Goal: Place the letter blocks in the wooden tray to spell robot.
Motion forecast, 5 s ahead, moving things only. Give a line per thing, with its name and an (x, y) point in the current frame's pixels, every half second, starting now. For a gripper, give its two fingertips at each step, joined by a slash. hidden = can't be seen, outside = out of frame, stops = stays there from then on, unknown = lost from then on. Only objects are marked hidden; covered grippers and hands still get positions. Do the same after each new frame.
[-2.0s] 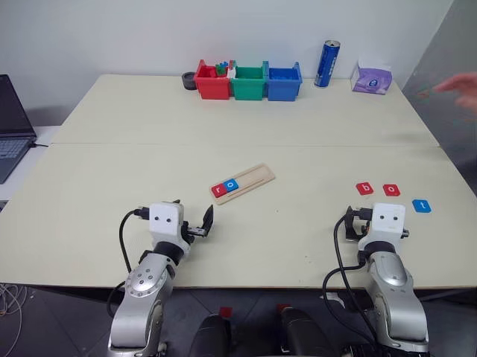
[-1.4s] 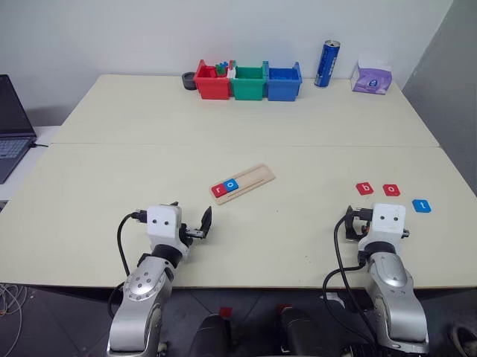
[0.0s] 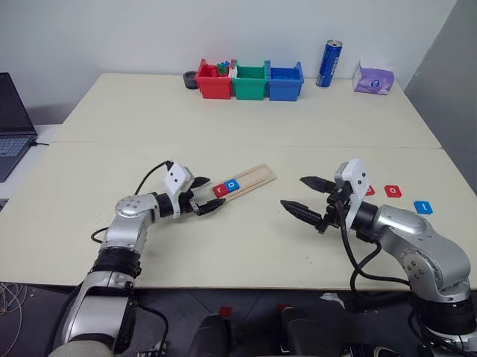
wooden tray: (242, 184) (242, 184) (244, 184) (244, 184) (286, 207) (304, 216) stops
red letter r block: (219, 190) (219, 190) (220, 190) (220, 190) (258, 207) (274, 212) stops
blue letter o block: (231, 185) (231, 185) (232, 185) (232, 184) (272, 205) (288, 212) stops
left gripper: (210, 179)/(226, 199) (217, 179)/(231, 199) (219, 181)/(232, 200) (220, 181)/(232, 200) (262, 196)/(265, 222) (279, 202)/(281, 228) (277, 203)/(279, 228) (280, 203)/(282, 228) (281, 202)/(282, 230) (251, 198)/(256, 228) (244, 206)/(258, 236)
right gripper: (280, 201)/(300, 178) (279, 203)/(300, 181) (280, 204)/(300, 182) (280, 205)/(300, 183) (289, 216)/(308, 190) (300, 228)/(318, 199) (323, 234)/(340, 206) (323, 234)/(341, 206) (321, 235)/(338, 207) (327, 231)/(349, 207) (342, 208)/(371, 192)

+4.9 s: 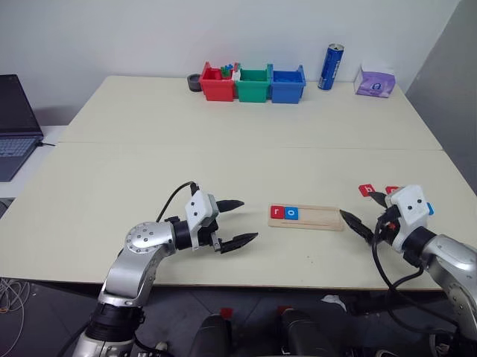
red letter b block: (367, 190) (364, 189) (364, 189) (362, 188) (368, 200) (357, 229) (359, 230) (359, 230) (360, 231) (355, 229) (313, 205)
left gripper: (244, 204)/(259, 234) (241, 213)/(256, 244) (248, 211)/(261, 246) (250, 212)/(261, 250) (247, 219)/(258, 258) (247, 225)/(257, 266) (247, 226)/(256, 268) (248, 231)/(255, 275) (245, 235)/(251, 279) (243, 234)/(250, 278) (240, 226)/(249, 268)
right gripper: (339, 210)/(368, 193) (353, 202)/(385, 190) (351, 195)/(381, 185) (351, 192)/(373, 187) (360, 204)/(378, 199) (350, 232)/(367, 228) (353, 235)/(376, 215) (351, 239)/(357, 211) (355, 244)/(355, 219) (351, 238)/(352, 220) (310, 214)/(311, 198)

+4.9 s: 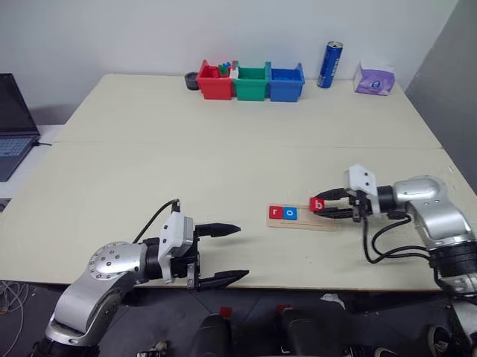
red letter b block: (317, 204) (300, 211) (305, 212) stops
red letter o block: hidden hidden hidden hidden hidden hidden hidden (391, 190) (390, 190) (376, 208) (357, 227)
left gripper: (241, 229)/(249, 271) (235, 216)/(248, 254) (233, 219)/(247, 257) (233, 219)/(247, 258) (233, 219)/(247, 259) (236, 216)/(250, 255) (244, 210)/(257, 249) (249, 208)/(262, 246) (249, 210)/(263, 248) stops
right gripper: (314, 213)/(315, 197) (297, 219)/(297, 204) (301, 219)/(302, 204) (302, 220)/(302, 204) (301, 227)/(302, 198) (338, 199)/(353, 175) (360, 194)/(383, 181) (372, 191)/(403, 187) (379, 192)/(401, 189) (369, 209)/(386, 208) (349, 228)/(367, 226)

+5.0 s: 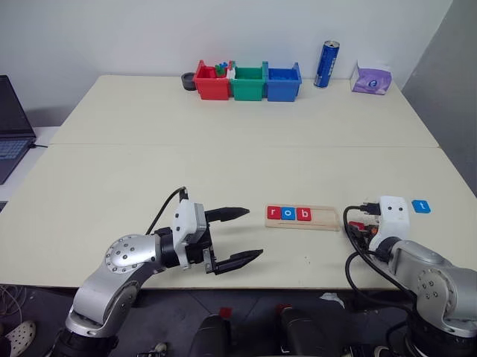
red letter o block: (357, 227) (359, 230) (357, 228) (354, 228) (339, 216) (323, 212) (320, 214) stops
right gripper: (349, 228)/(367, 226) (359, 212)/(390, 196) (356, 240)/(364, 212) (350, 237)/(355, 218) (334, 223)/(337, 208) (320, 219)/(321, 204) (319, 221)/(319, 206) (322, 221)/(323, 205) (326, 220)/(326, 203) (328, 218)/(328, 208) (326, 216)/(326, 213)

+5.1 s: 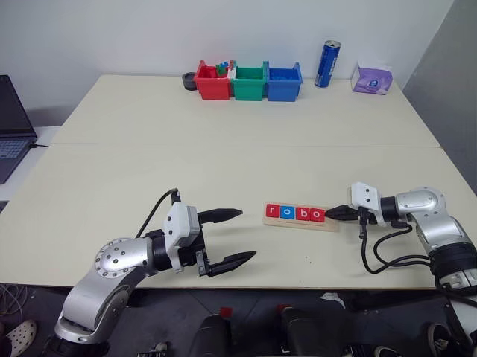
blue letter t block: hidden hidden hidden (421, 206) (421, 206) (413, 207) (378, 217) (361, 224) (357, 225) stops
left gripper: (243, 212)/(256, 251) (243, 212)/(256, 252) (244, 214)/(258, 254) (253, 210)/(265, 251) stops
right gripper: (325, 216)/(325, 213) (321, 214)/(321, 212) (349, 201)/(353, 190) (402, 206)/(434, 203) (405, 206)/(437, 203) (404, 207)/(423, 206) (370, 218)/(388, 217) (349, 223)/(374, 223) (361, 214)/(390, 204) (354, 231)/(368, 206) (352, 236)/(357, 218)

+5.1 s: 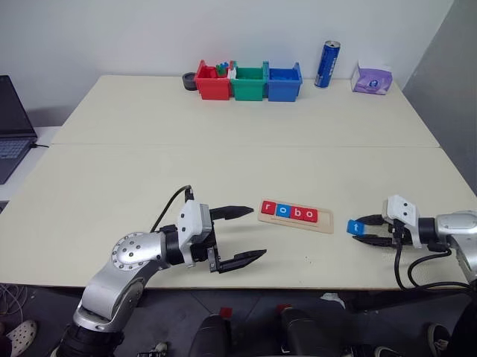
blue letter t block: (356, 228) (337, 215) (328, 215) stops
right gripper: (352, 237)/(356, 220) (334, 222)/(337, 208) (327, 224)/(329, 205) (326, 228)/(328, 204) (326, 231)/(326, 202) (329, 228)/(330, 211) (333, 226)/(333, 224) (330, 226)/(330, 223) (331, 228)/(331, 225) (328, 227)/(328, 225) (333, 223)/(333, 221)

